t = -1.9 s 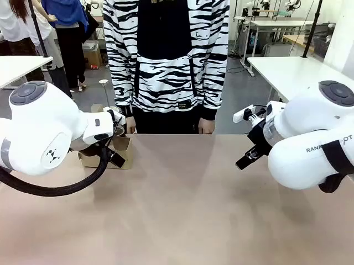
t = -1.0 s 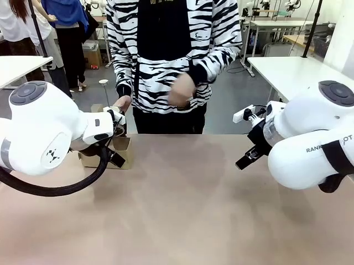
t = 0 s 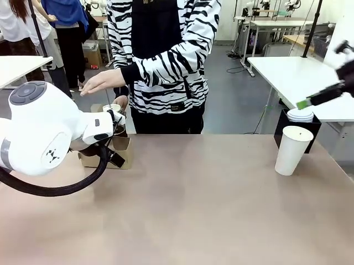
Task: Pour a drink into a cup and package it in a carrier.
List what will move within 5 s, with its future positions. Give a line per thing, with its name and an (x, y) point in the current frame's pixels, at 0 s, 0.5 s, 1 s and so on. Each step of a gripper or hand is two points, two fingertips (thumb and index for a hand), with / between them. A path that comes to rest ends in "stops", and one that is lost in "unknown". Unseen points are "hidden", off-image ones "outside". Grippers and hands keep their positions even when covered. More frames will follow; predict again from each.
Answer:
white paper cup: (292, 150) (292, 150) (292, 150) (292, 150) (292, 150) (292, 150) (291, 151) (288, 151) (287, 151) (280, 145) (272, 139)
glass French press: (114, 121) (114, 121) (114, 121) (114, 121) (114, 121) (114, 121) (114, 121) (129, 115) (144, 91) (145, 93) (147, 95)
hand on the left: (113, 103)/(118, 111) (113, 103)/(118, 111) (113, 103)/(118, 111) (114, 103)/(118, 111) (114, 103)/(119, 111) (115, 105)/(119, 112) (115, 105)/(119, 112) (126, 95)/(123, 103) (136, 71)/(132, 78) (138, 73)/(134, 81) (140, 74)/(136, 83)
hand on the right: (91, 91)/(81, 94) (93, 94)/(83, 98) (94, 97)/(85, 102) (96, 100)/(87, 105) (98, 102)/(89, 108) (104, 106)/(97, 105) (103, 108)/(93, 107) (123, 97)/(114, 99) (137, 68)/(129, 69) (139, 70)/(131, 71) (142, 72)/(133, 72)
robot's right gripper: (308, 101)/(299, 106) (325, 114)/(324, 118) (327, 116)/(326, 120) (331, 136)/(335, 145) (317, 140)/(319, 151) (304, 143)/(307, 154) (295, 148)/(298, 159) (283, 149)/(286, 160) (277, 146)/(278, 156) (274, 146)/(276, 155) (274, 146)/(276, 154)

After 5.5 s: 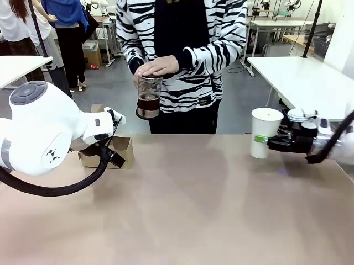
white paper cup: (264, 132) (226, 128) (215, 126) stops
glass French press: (149, 97) (162, 89) (163, 87) (165, 87) (179, 92) (189, 95) (192, 96) stops
hand on the left: (142, 76)/(138, 85) (155, 67)/(152, 78) (156, 63)/(153, 76) (160, 63)/(157, 75) (173, 71)/(171, 81) (186, 74)/(183, 83) (196, 75)/(191, 83) (201, 73)/(195, 81) stops
hand on the right: (144, 73)/(136, 74) (162, 66)/(154, 66) (165, 63)/(156, 63) (171, 64)/(162, 62) (179, 62)/(181, 67) (190, 64)/(199, 73) (196, 66)/(209, 79) (199, 66)/(212, 81) stops
robot's right gripper: (251, 128)/(251, 136) (216, 123)/(212, 130) (207, 122)/(202, 128) stops

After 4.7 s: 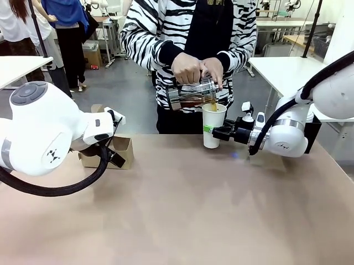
glass French press: (192, 94) (192, 94) (191, 98) (172, 98) (133, 109) (113, 120) stops
hand on the left: (205, 73)/(198, 80) (204, 73)/(197, 81) (188, 79)/(185, 88) (165, 77)/(163, 88) (133, 85)/(130, 94) (115, 100)/(117, 108) (111, 102)/(116, 110) (119, 113)/(123, 120) (141, 132)/(136, 136) (148, 134)/(144, 138) (158, 132)/(154, 136)
hand on the right: (200, 67)/(215, 82) (199, 67)/(214, 82) (190, 67)/(202, 77) (174, 70)/(171, 76) (132, 85)/(122, 88) (113, 98)/(102, 100) (113, 99)/(103, 99) (156, 103)/(151, 104) (216, 114)/(220, 121) (241, 109)/(248, 113) (288, 99)/(302, 101)

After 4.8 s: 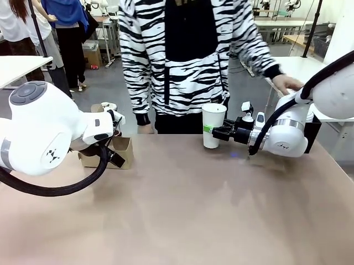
white plastic lid: (300, 113) hidden hidden (225, 88) (214, 107) stops
hand on the left: (152, 132)/(148, 136) (168, 132)/(163, 135) (179, 132)/(176, 136) (192, 135)/(199, 144) (202, 123)/(205, 140) (202, 128)/(208, 141) (202, 130)/(208, 142) (188, 132)/(192, 140) (156, 132)/(152, 137) (129, 117)/(129, 123) (112, 104)/(116, 112)
hand on the right: (287, 94)/(302, 96) (291, 105)/(302, 109) (280, 101)/(288, 108) (214, 89)/(222, 96) (205, 110)/(214, 116) (201, 104)/(205, 116) (200, 103)/(206, 114) (203, 105)/(210, 115) (212, 113)/(216, 119) (215, 113)/(218, 119) (219, 117)/(222, 123)

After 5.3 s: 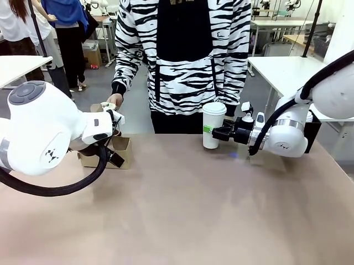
white paper cup: (213, 126) (224, 105) (236, 85) (243, 76) stops
glass French press: (111, 121) (150, 114) (188, 106) (225, 94) (252, 71) (269, 52) (290, 47) (314, 47) (315, 49) hidden hidden
white plastic lid: (215, 108) (227, 83) (239, 58) (247, 46) stops
hand on the left: (109, 102)/(115, 109) (144, 96)/(148, 104) (179, 90)/(180, 99) (214, 80)/(215, 89) (238, 61)/(240, 68) (255, 44)/(257, 51) outside outside outside outside outside
hand on the right: (225, 125)/(228, 130) (223, 120)/(226, 125) (221, 115)/(223, 120) outside outside outside outside (299, 46)/(304, 51) (299, 49)/(304, 54) (298, 52)/(303, 57) (289, 59)/(293, 64)
robot's left gripper: (122, 165)/(103, 153) (122, 165)/(103, 153) (122, 165)/(103, 153) (122, 165)/(103, 153) (122, 165)/(103, 153) (122, 165)/(103, 153) (119, 156)/(100, 145) (96, 116)/(73, 108) (111, 108)/(88, 102) (116, 111)/(92, 107) (116, 112)/(92, 109)
robot's right gripper: (208, 123)/(203, 128) (215, 101)/(209, 106) (228, 78)/(225, 82) (234, 71)/(232, 77) stops

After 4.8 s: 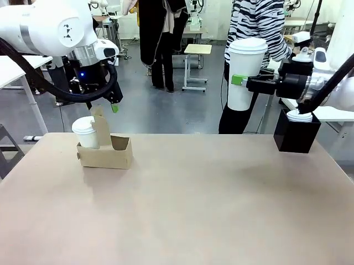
brown cardboard cup carrier: (105, 146) (105, 146) (105, 146) (105, 145) (106, 144) (114, 136) (138, 142) (171, 170) (184, 186) stops
white lidded paper cup: (89, 139) (89, 139) (89, 139) (90, 137) (90, 136) (96, 127) (119, 131) (152, 159) (167, 176) stops
hand on the left: outside outside (228, 81)/(225, 84) (202, 81)/(199, 85) (176, 81)/(174, 85) (170, 82)/(168, 86) (178, 86)/(176, 90) (171, 94)/(169, 98) (156, 102)/(154, 106) (154, 109)/(152, 114) (169, 118)/(166, 122)
hand on the right: (297, 54)/(301, 59) (276, 67)/(280, 72) outside outside (216, 82)/(217, 86) (216, 85)/(216, 89) (225, 88)/(226, 92) (224, 90)/(225, 95) (215, 95)/(216, 101) (216, 101)/(218, 106) (227, 118)/(227, 123)
robot's left gripper: (116, 111)/(92, 108) (108, 116)/(100, 115) (101, 116)/(101, 116) (101, 116)/(100, 116) (102, 117)/(101, 116) (107, 100)/(106, 100) (138, 100)/(138, 100) (176, 135)/(175, 135) (188, 151)/(187, 151) (189, 154)/(188, 154) (195, 153)/(183, 153)

